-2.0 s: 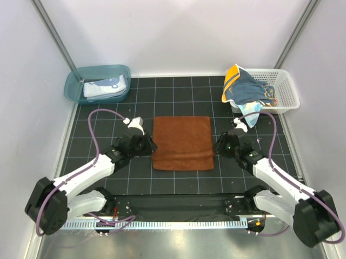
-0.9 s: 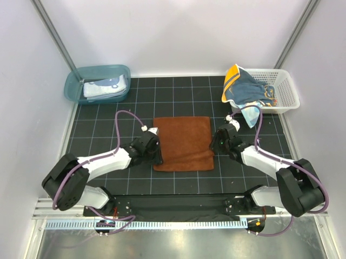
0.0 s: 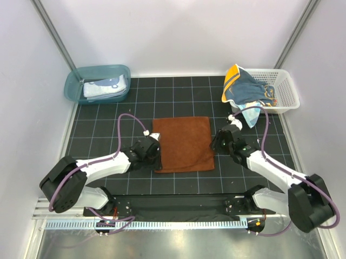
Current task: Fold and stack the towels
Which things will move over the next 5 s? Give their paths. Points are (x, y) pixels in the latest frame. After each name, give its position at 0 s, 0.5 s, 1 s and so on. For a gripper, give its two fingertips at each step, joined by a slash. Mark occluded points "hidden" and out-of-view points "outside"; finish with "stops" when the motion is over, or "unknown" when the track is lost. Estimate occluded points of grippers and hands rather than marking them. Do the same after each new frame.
robot's left gripper: (159, 167)/(162, 167) (159, 167)/(161, 167) (159, 167)/(161, 167) (158, 168)/(160, 168) (157, 168)/(160, 168) (157, 168)/(160, 168) (156, 133)/(161, 133) (145, 129)/(151, 128) (148, 123)/(154, 122) stops
robot's right gripper: (210, 145)/(216, 147) (208, 149)/(214, 150) (210, 155)/(216, 157) (206, 145)/(211, 147) (207, 155)/(211, 156) (212, 166)/(217, 167) (209, 127)/(215, 129) (206, 119)/(212, 120) (207, 117)/(212, 119) (208, 116)/(214, 117) (206, 112)/(212, 113)

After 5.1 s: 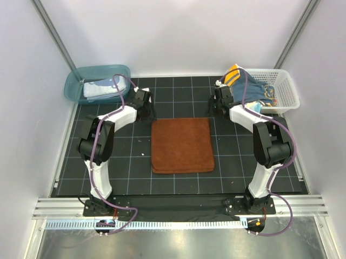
brown towel: (182, 146) (182, 146) (182, 146) (182, 146) (182, 145) (181, 141) (179, 132) (179, 134) (179, 138) (178, 141) (178, 143)
robot's left gripper: (150, 120)/(156, 119) (149, 121)/(155, 120) (151, 123)/(155, 122) (152, 122)/(155, 121) (154, 121)/(154, 121) (154, 115)/(154, 115) (154, 104)/(154, 104) (151, 107)/(151, 107) (150, 119)/(150, 119) (148, 128)/(148, 128) (148, 134)/(148, 134)
robot's right gripper: (207, 114)/(213, 115) (206, 120)/(212, 121) (204, 119)/(210, 120) (204, 120)/(209, 120) (206, 120)/(206, 120) (206, 116)/(207, 116) (206, 106)/(206, 106) (209, 107)/(209, 107) (210, 122)/(211, 122) (210, 132)/(210, 132) (210, 139)/(211, 139)

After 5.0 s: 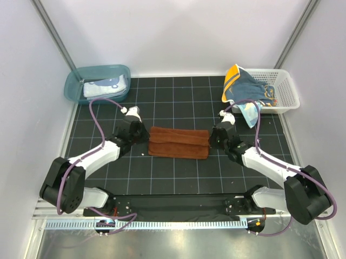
robot's left gripper: (148, 134)/(148, 134) (148, 142)/(148, 142) (143, 139)/(147, 138) (156, 141)/(158, 141) (153, 149)/(153, 149) (153, 149)/(153, 149) (153, 149)/(153, 149) (153, 150)/(153, 150) (148, 156)/(149, 156) (157, 130)/(160, 130) (156, 138)/(159, 138)
robot's right gripper: (210, 140)/(211, 140) (209, 148)/(209, 148) (208, 145)/(214, 146) (205, 143)/(211, 144) (206, 149)/(212, 150) (200, 129)/(205, 130) (203, 137)/(208, 137) (205, 135)/(207, 135) (204, 135)/(212, 135) (201, 134)/(211, 135) (201, 154)/(210, 155)

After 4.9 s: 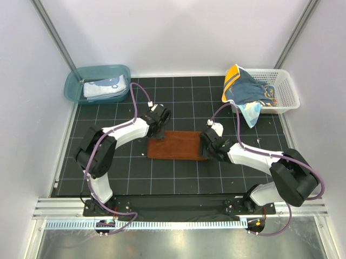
robot's left gripper: (157, 137)/(160, 137) (156, 138)/(159, 138) (155, 133)/(160, 133) (165, 142)/(170, 142) (164, 154)/(167, 154) (161, 151)/(165, 151) (146, 138)/(154, 137) (144, 142)/(156, 141) (147, 146)/(158, 144) (152, 144)/(161, 143) (158, 139)/(158, 139)
robot's right gripper: (200, 153)/(210, 154) (203, 156)/(211, 158) (205, 151)/(215, 153) (194, 139)/(205, 141) (196, 139)/(206, 141) (196, 139)/(207, 140) (191, 141)/(202, 142) (198, 154)/(209, 155) (198, 154)/(209, 155) (199, 153)/(210, 155) (199, 150)/(210, 151)

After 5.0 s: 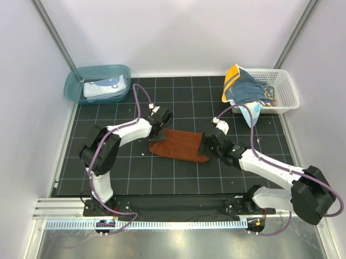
brown towel: (180, 145) (171, 127) (162, 108) (152, 91) (141, 87) (126, 81) (117, 81) (105, 86) (103, 87) stops
robot's left gripper: (158, 139)/(158, 139) (154, 112)/(154, 112) (145, 85)/(145, 85) (138, 74)/(138, 74) (124, 73)/(124, 73) (108, 70)/(108, 70) (97, 77)/(97, 77) (85, 79)/(85, 79) (78, 82)/(88, 81) (92, 82)/(103, 80) (134, 80)/(146, 78)
robot's right gripper: (199, 150)/(210, 151) (196, 143)/(207, 144) (193, 147)/(204, 147) (190, 151)/(200, 150) (188, 150)/(198, 149) (187, 151)/(197, 149) (184, 152)/(194, 150) (181, 150)/(191, 148) (180, 150)/(190, 148) (180, 150)/(190, 148) (189, 127)/(200, 126)

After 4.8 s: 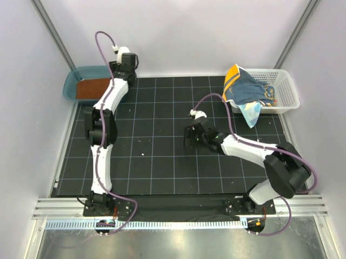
blue and yellow tiger towel: (246, 89) (247, 89) (247, 90) (247, 89) (248, 89) (252, 81) (208, 91) (180, 128) (175, 154) stops
robot's left gripper: (116, 77)/(127, 75) (166, 106)/(179, 106) (148, 124)/(162, 124) (142, 131)/(156, 132) (141, 132)/(155, 134) (140, 131)/(154, 133) (130, 127)/(144, 127) (112, 126)/(126, 123) (126, 130)/(139, 128) (147, 110)/(159, 110) (153, 106)/(164, 106)
robot's right gripper: (185, 144)/(195, 142) (221, 85)/(233, 90) (222, 91)/(232, 95) (223, 89)/(231, 92) (228, 87)/(228, 87) (238, 57)/(238, 57) (202, 41)/(203, 41) (164, 154)/(164, 153) (171, 186)/(179, 179) (207, 125)/(216, 128) (203, 117)/(210, 120)

